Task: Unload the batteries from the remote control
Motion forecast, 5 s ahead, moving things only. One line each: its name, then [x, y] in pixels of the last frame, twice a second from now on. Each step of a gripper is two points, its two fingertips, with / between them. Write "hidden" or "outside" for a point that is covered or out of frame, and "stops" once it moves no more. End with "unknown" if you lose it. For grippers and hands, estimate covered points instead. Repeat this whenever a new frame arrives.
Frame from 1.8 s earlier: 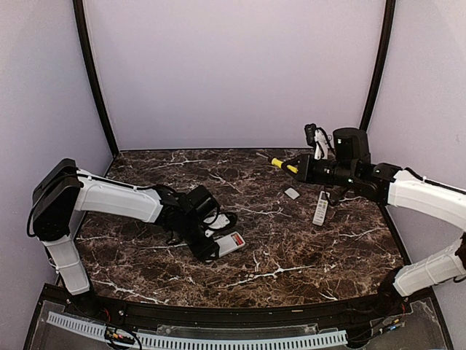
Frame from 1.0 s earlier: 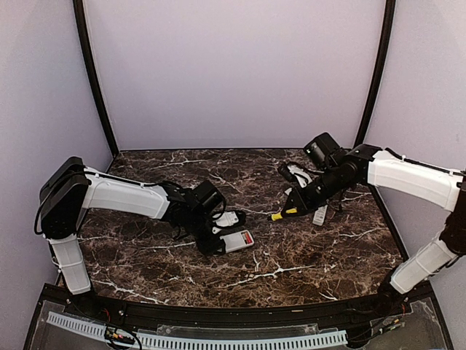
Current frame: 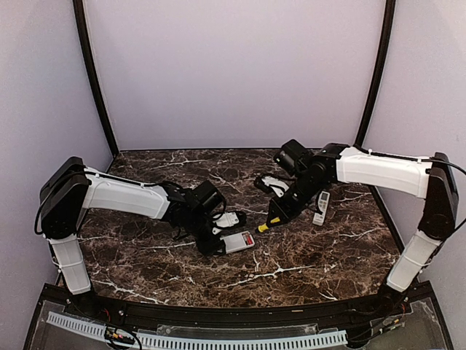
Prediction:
yellow and black screwdriver: [264, 227] [263, 228] [262, 229] [263, 230] [265, 230] [267, 230] [269, 231] stops
robot's right gripper: [268, 225]/[272, 223] [268, 229]/[272, 227] [265, 228]/[269, 226] [267, 229]/[270, 229] [269, 230]/[272, 230] [267, 217]/[269, 218] [282, 217]/[285, 216] [280, 230]/[283, 228] [275, 232]/[279, 230] stops

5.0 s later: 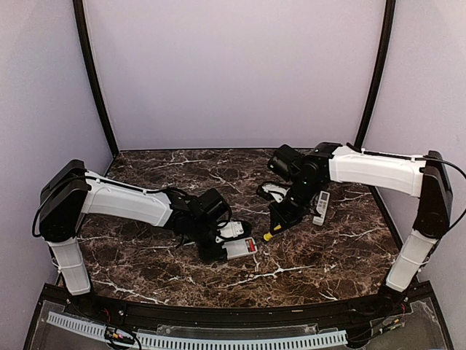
robot's left gripper: [221, 245]/[225, 260] [221, 245]/[225, 260] [221, 245]/[225, 260] [221, 244]/[224, 259] [225, 246]/[227, 256] [222, 231]/[230, 249] [223, 226]/[233, 242] [220, 234]/[233, 246] [218, 238]/[232, 249] [216, 246]/[229, 257] [220, 254]/[232, 262]
robot's right gripper: [273, 233]/[277, 231] [270, 233]/[274, 231] [270, 233]/[275, 232] [274, 232]/[278, 232] [262, 231]/[265, 231] [273, 225]/[276, 225] [274, 225]/[278, 225] [273, 232]/[276, 231] [271, 245]/[274, 244] [268, 242]/[272, 241] [265, 233]/[269, 232]

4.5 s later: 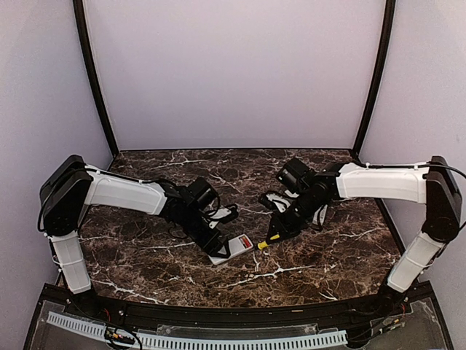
white remote control with red batteries: [231, 249] [232, 249] [233, 249] [232, 248] [230, 248] [230, 248] [234, 249] [246, 258] stops
yellow and black screwdriver: [265, 243] [261, 235] [260, 230] [251, 228] [246, 228] [248, 224] [250, 223] [258, 225] [262, 228] [264, 231] [262, 232]
robot's left gripper: [216, 246]/[229, 256] [220, 254]/[231, 262] [222, 251]/[234, 257] [210, 249]/[225, 255] [206, 234]/[221, 239] [208, 237]/[220, 239] [212, 242]/[224, 243] [235, 240]/[245, 241] [226, 231]/[239, 231] [224, 245]/[234, 242] [226, 252]/[235, 249]
robot's right gripper: [268, 242]/[272, 241] [265, 234]/[269, 233] [263, 228]/[267, 227] [255, 227]/[259, 226] [248, 227]/[252, 226] [251, 223]/[255, 222] [253, 221]/[257, 221] [264, 223]/[268, 222] [269, 228]/[273, 227] [267, 231]/[271, 230] [265, 232]/[269, 231]

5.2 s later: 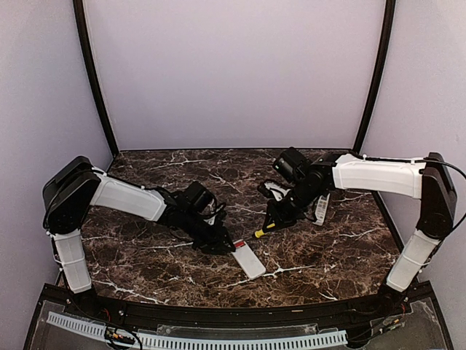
robot's left gripper: [227, 253]/[234, 250] [228, 254]/[234, 252] [230, 254]/[234, 252] [231, 253]/[235, 252] [232, 252]/[235, 251] [232, 251]/[236, 250] [231, 250]/[237, 248] [230, 248]/[236, 247] stops

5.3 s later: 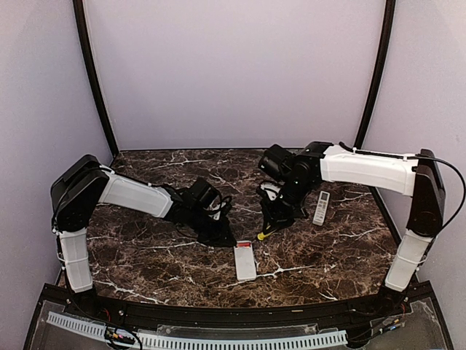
yellow and black screwdriver: [263, 235] [265, 236] [262, 232] [271, 217] [282, 206] [287, 200] [288, 197] [291, 203] [295, 212] [296, 214] [296, 210]
robot's left gripper: [232, 245]/[235, 244] [232, 244]/[234, 243] [232, 243]/[234, 243] [223, 234]/[234, 232] [225, 240]/[246, 236] [225, 256]/[250, 254] [230, 258]/[255, 259] [232, 250]/[246, 255] [224, 240]/[239, 248] [226, 249]/[253, 250] [229, 257]/[258, 259]
robot's right gripper: [264, 233]/[269, 233] [268, 234]/[272, 235] [265, 232]/[269, 233] [275, 215]/[279, 216] [289, 205]/[294, 205] [290, 199]/[295, 199] [291, 196]/[296, 196] [292, 197]/[296, 197] [294, 204]/[298, 204] [300, 214]/[305, 214] [299, 209]/[303, 209]

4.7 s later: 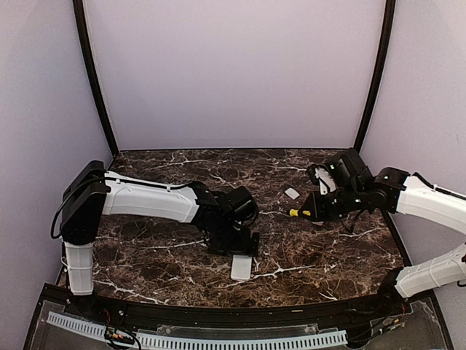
white remote control with red batteries: [242, 260] [242, 260] [241, 259] [241, 256] [240, 250] [239, 248] stops
yellow and black screwdriver: [296, 213] [296, 208] [295, 209] [295, 212] [292, 219] [284, 224] [275, 229] [271, 233] [269, 233] stops
robot's left gripper: [227, 254]/[257, 255] [231, 255]/[258, 259] [231, 255]/[249, 262] [237, 251]/[245, 266] [236, 233]/[241, 254] [227, 218]/[245, 231] [212, 247]/[231, 245] [213, 249]/[228, 247] [212, 253]/[226, 252] [216, 254]/[226, 254] [216, 255]/[224, 255]
robot's right gripper: [299, 213]/[304, 213] [299, 209]/[303, 209] [298, 208]/[302, 208] [299, 213]/[304, 212] [298, 220]/[302, 220] [284, 224]/[289, 223] [277, 230]/[281, 229] [274, 234]/[279, 232] [272, 233]/[276, 231] stops

